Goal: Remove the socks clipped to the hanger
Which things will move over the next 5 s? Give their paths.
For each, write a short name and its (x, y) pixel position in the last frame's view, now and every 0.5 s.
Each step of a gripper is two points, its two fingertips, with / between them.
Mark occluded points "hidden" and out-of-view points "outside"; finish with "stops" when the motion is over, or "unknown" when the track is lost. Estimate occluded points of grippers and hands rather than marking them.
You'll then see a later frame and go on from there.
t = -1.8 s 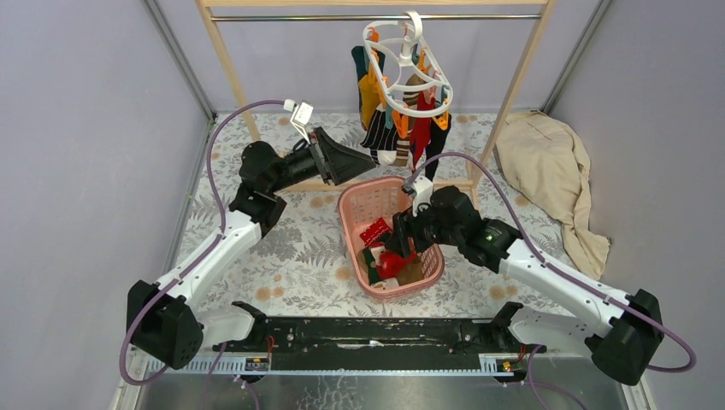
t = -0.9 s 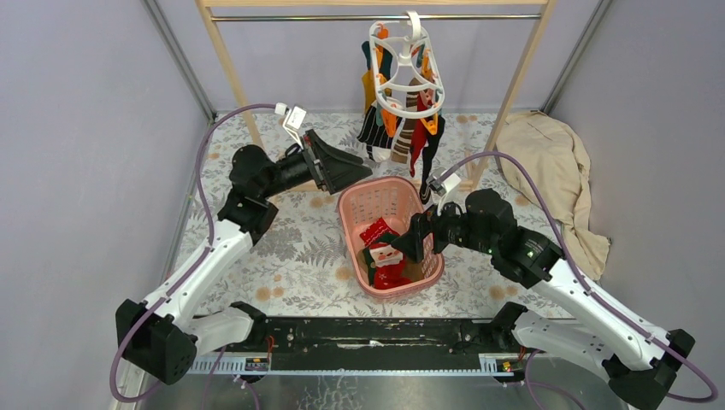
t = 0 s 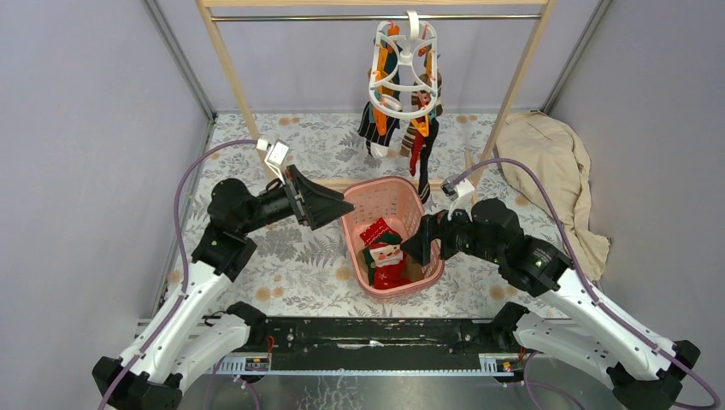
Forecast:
black sock with beige stripes: (427, 159) (426, 159) (427, 157) (428, 157) (430, 157) (434, 154) (440, 150) (456, 153) (463, 160) (449, 170) (439, 177)
red bunny sock: (417, 136) (416, 136) (417, 136) (419, 135) (420, 134) (422, 132) (428, 128) (432, 126) (433, 128) (431, 132) (428, 135)
brown striped sock: (413, 122) (413, 125) (415, 121) (411, 123) (410, 123) (408, 124) (410, 120) (412, 122) (413, 123) (417, 120) (428, 118)
mustard yellow sock: (379, 86) (382, 86) (379, 86) (375, 88) (373, 88) (372, 90) (372, 98) (373, 101) (374, 100) (377, 95) (384, 89)
dark green sock: (387, 76) (389, 76) (387, 76) (380, 75) (376, 75) (371, 76) (362, 81) (362, 87) (365, 90) (373, 88) (391, 87)
robot's left gripper: (346, 196)/(354, 205) (324, 214)/(337, 222) (322, 208)/(341, 209) (342, 188)/(362, 184) (347, 180)/(366, 178) (341, 191)/(357, 192) (341, 193)/(357, 194) (345, 198)/(361, 200) (358, 210)/(373, 216) (380, 227)/(391, 237) (394, 227)/(405, 238)
robot's right gripper: (402, 245)/(427, 231) (390, 248)/(415, 237) (406, 248)/(431, 235) (422, 238)/(448, 231) (416, 204)/(438, 201) (419, 178)/(442, 177) (436, 167)/(437, 167) (446, 167)/(446, 167) (450, 181)/(450, 181) (431, 198)/(431, 198) (422, 203)/(422, 203)

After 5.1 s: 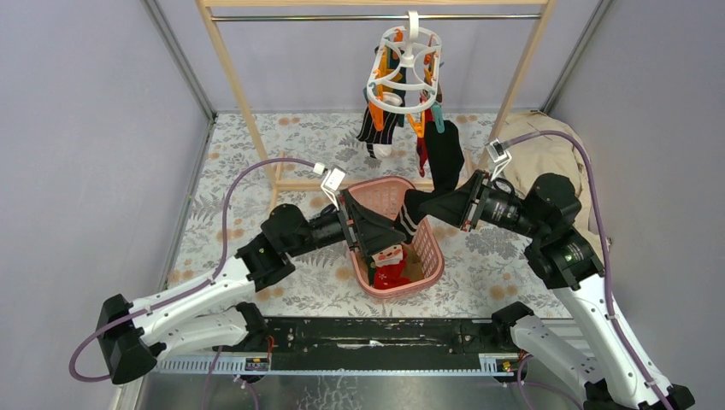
black sock with beige stripes: (436, 179) (435, 179) (434, 178) (420, 179) (404, 179) (385, 180) (382, 178) (383, 180) stops
red bunny sock: (427, 136) (426, 136) (424, 137) (419, 137) (412, 137) (412, 140) (405, 139) (405, 138) (414, 144) stops
black pinstriped sock: (378, 127) (378, 126) (377, 125) (378, 128) (373, 122) (368, 116) (372, 112) (368, 114) stops
brown striped sock: (431, 118) (431, 117) (432, 116) (434, 114) (432, 116) (432, 125) stops
mustard yellow sock: (386, 87) (387, 86) (388, 85) (389, 85) (393, 85) (396, 87) (402, 87) (397, 87) stops
dark green sock: (395, 87) (399, 88) (402, 88) (404, 88) (406, 88) (422, 96) (431, 94) (423, 95) stops
robot's left gripper: (397, 224)/(407, 235) (415, 226)/(419, 236) (419, 232)/(420, 233) (420, 231)/(420, 231) (409, 233)/(409, 233) (392, 232)/(392, 232) (390, 237)/(390, 237) stops
robot's right gripper: (421, 204)/(421, 204) (422, 207)/(422, 207) (423, 211)/(423, 211) (427, 213)/(436, 210) (442, 191)/(458, 185) (423, 160)/(436, 153) (397, 140)/(405, 130) (392, 126)/(399, 115) (395, 118)/(402, 107) (405, 115)/(412, 104) (406, 120)/(410, 107)

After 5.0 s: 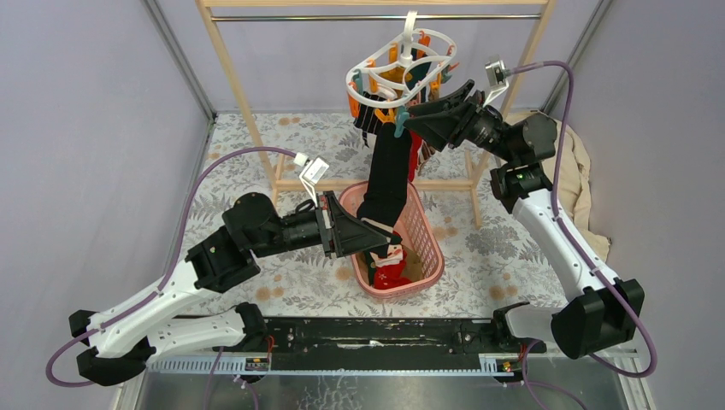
black sock with beige stripes: (386, 183) (387, 185) (387, 195) (381, 238) (387, 246) (390, 245) (398, 255) stops
red bunny sock: (413, 143) (412, 143) (414, 143) (414, 144) (413, 140) (419, 143) (418, 145) (420, 143) (422, 143) (424, 143) (427, 133)
black pinstriped sock: (369, 118) (369, 117) (370, 120) (373, 124) (374, 116) (372, 122) (373, 121) (373, 124) (373, 124) (375, 123) (382, 127)
mustard yellow sock: (394, 86) (395, 86) (395, 86) (394, 87) (395, 87) (395, 87) (393, 86) (391, 86) (389, 86) (387, 86) (380, 90)
dark green sock: (419, 94) (421, 94) (418, 94) (417, 96) (417, 95) (415, 98) (411, 95) (409, 95) (406, 95) (403, 93) (383, 91)
robot's left gripper: (389, 240)/(389, 240) (389, 243)/(389, 243) (391, 245)/(391, 245) (391, 247)/(391, 247) (399, 254)/(399, 254) (404, 258)/(405, 259) (388, 255)/(412, 262) (374, 242)/(402, 250) (363, 239)/(389, 245) stops
robot's right gripper: (405, 120)/(410, 107) (401, 119)/(405, 108) (401, 114)/(402, 107) (401, 111)/(401, 110) (407, 141)/(411, 129) (420, 182)/(430, 170) (422, 193)/(435, 185) (430, 178)/(449, 177) (429, 150)/(448, 152) (424, 139)/(436, 141) (442, 127)/(442, 127)

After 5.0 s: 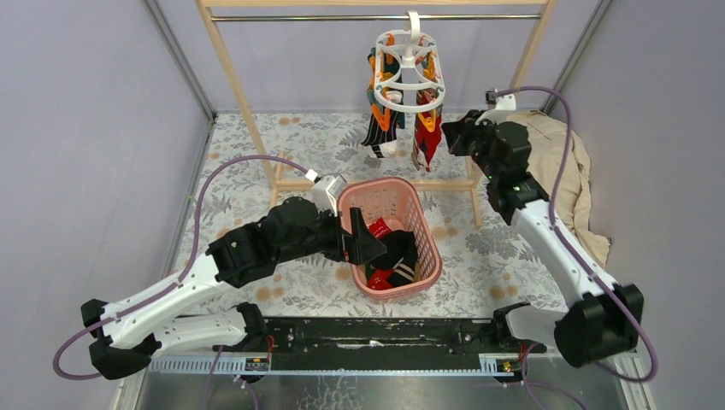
red bunny sock: (427, 133) (425, 130) (435, 125) (433, 126) (431, 126) (433, 129) (449, 132) (469, 135) (463, 149) (443, 162) (431, 166)
black pinstriped sock: (383, 127) (380, 135) (391, 137) (388, 136) (388, 136) (388, 136) (391, 137) (395, 139) (386, 131) (374, 118) (370, 115)
mustard yellow sock: (379, 91) (376, 95) (376, 103) (373, 105) (375, 103) (375, 102) (376, 104) (378, 106) (385, 101) (399, 92) (403, 89)
dark green sock: (382, 91) (368, 94) (362, 97) (361, 101) (364, 98) (363, 99) (364, 102) (366, 105) (385, 101) (419, 97) (427, 97)
robot's left gripper: (361, 242)/(386, 249) (361, 245)/(385, 252) (361, 245)/(386, 253) (363, 247)/(388, 255) (363, 247)/(388, 256) (362, 248)/(387, 256) (362, 248)/(387, 256) (365, 249)/(389, 257) (391, 240)/(412, 249) (391, 237)/(408, 246) (399, 210)/(416, 218)
robot's right gripper: (445, 125)/(445, 125) (448, 133)/(465, 133) (438, 146)/(451, 146) (434, 155)/(446, 153) (426, 148)/(434, 147) (426, 145)/(437, 144) (428, 147)/(428, 147) (454, 144)/(454, 144) (466, 176)/(466, 176) (441, 191)/(441, 191) (420, 188)/(420, 188)

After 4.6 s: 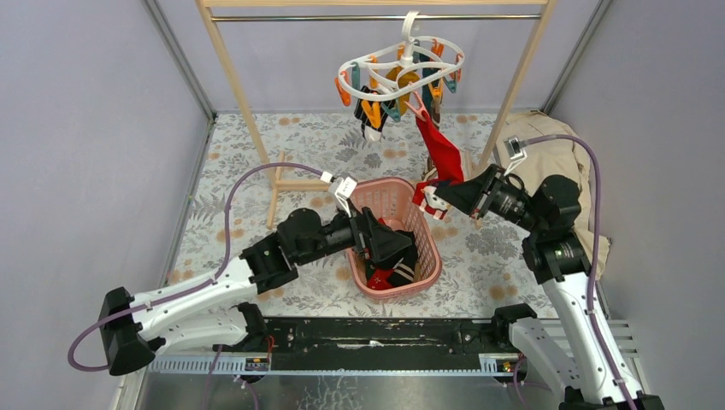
red bunny sock: (438, 165) (429, 166) (423, 167) (418, 165) (402, 159) (389, 159) (383, 160) (382, 162) (384, 167) (386, 169) (385, 181)
mustard yellow sock: (402, 89) (404, 89) (401, 89) (393, 88) (387, 88) (393, 89) (407, 92) (410, 92) (404, 90) stops
dark green sock: (427, 96) (426, 98) (421, 98) (409, 95) (402, 93) (411, 94) (433, 95) (440, 96) (429, 96) (424, 96) (423, 96)
robot's left gripper: (394, 231)/(412, 240) (399, 201)/(415, 209) (412, 195)/(416, 197) (414, 197)/(414, 197) (402, 186)/(402, 186) (371, 183)/(371, 183) (374, 191)/(374, 191) (378, 197)/(378, 197) (379, 198)/(379, 198) (380, 201)/(380, 201) (381, 204)/(381, 204)
robot's right gripper: (436, 189)/(436, 189) (416, 190)/(416, 190) (413, 191)/(413, 191) (415, 192)/(416, 192) (436, 164)/(442, 162) (441, 134)/(447, 133) (428, 117)/(435, 115) (409, 112)/(418, 106) (399, 112)/(411, 102) stops

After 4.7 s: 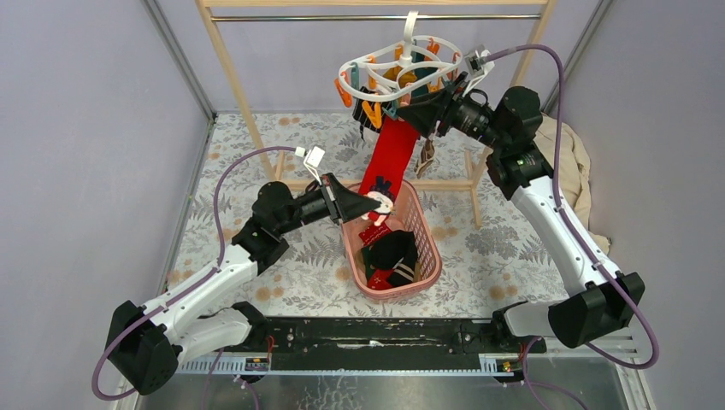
red bunny sock: (387, 170) (383, 191) (378, 211) (374, 234) (371, 251) (370, 255) stops
black pinstriped sock: (368, 113) (369, 115) (371, 116) (370, 120) (369, 123) (371, 121) (373, 121) (373, 122) (371, 126) (374, 126) (377, 125)
robot's left gripper: (380, 203)/(380, 203) (381, 205)/(381, 205) (381, 207)/(381, 207) (378, 224)/(378, 224) (378, 244)/(378, 244) (385, 244)/(390, 243) (376, 245)/(394, 242) (369, 231)/(389, 231) (363, 230)/(383, 230) (360, 228)/(380, 228) (371, 202)/(390, 190)
robot's right gripper: (397, 110)/(409, 100) (399, 106)/(407, 99) (402, 103)/(405, 100) (400, 123)/(414, 113) (418, 151)/(435, 143) (421, 169)/(439, 161) (422, 172)/(440, 165) (422, 172)/(440, 164) (422, 171)/(442, 165) (422, 173)/(443, 169) (422, 178)/(450, 174)

